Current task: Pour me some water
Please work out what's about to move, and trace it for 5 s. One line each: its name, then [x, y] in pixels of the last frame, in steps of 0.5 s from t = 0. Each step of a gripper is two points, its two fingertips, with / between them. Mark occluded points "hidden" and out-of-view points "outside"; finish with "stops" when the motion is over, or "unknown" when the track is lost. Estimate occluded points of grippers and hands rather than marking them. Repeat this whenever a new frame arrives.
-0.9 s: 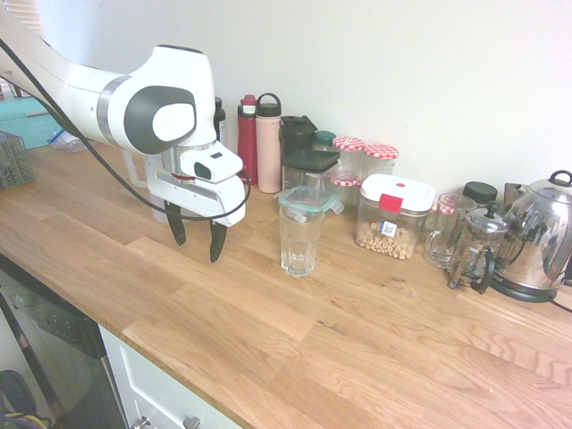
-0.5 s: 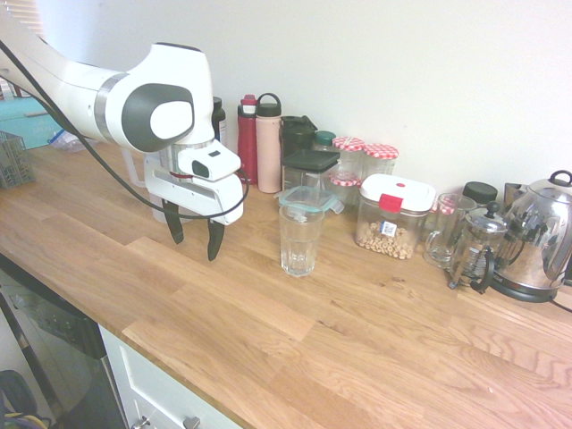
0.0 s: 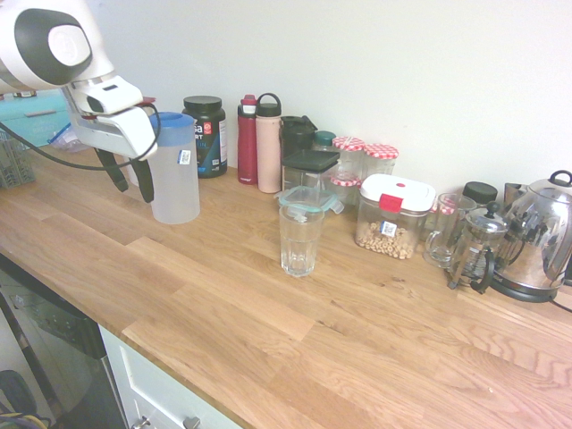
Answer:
translucent pitcher with blue lid: [169, 168] [169, 168] [169, 168] [169, 168] [170, 167] [174, 166] [174, 164] [157, 187] [167, 227] [237, 278] [306, 270]
gripper: [157, 199]/[132, 190] [131, 156]/[108, 148] [146, 154]/[124, 146] [155, 153]/[134, 145] [151, 152]/[138, 147] [152, 153]/[147, 151] [153, 150]/[151, 149] [138, 161]/[135, 161] [150, 188]/[146, 188] [230, 236]/[224, 236] [311, 228]/[305, 228]

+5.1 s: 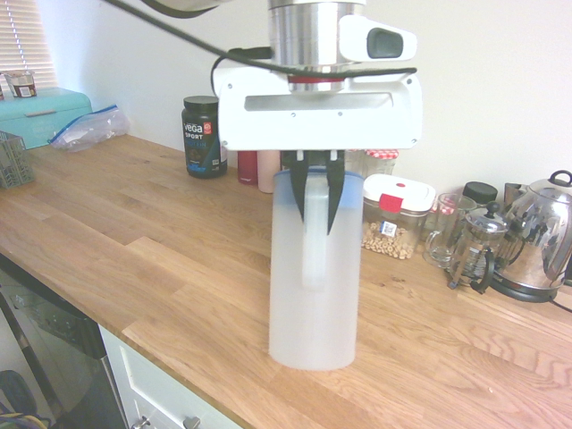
translucent pitcher with blue lid: [316, 268] [342, 244] [347, 238] [348, 237] [349, 231] [346, 223] [321, 208] [273, 188] [232, 173] [191, 158] [167, 154]
gripper: [321, 223]/[315, 223] [350, 196]/[345, 197] [350, 182]/[346, 183] [349, 179]/[345, 181] [349, 168]/[345, 170] [346, 163]/[342, 164] [335, 156]/[330, 157] [285, 148]/[280, 148] [152, 153]/[148, 152] [137, 121]/[135, 121] [139, 141]/[137, 140]

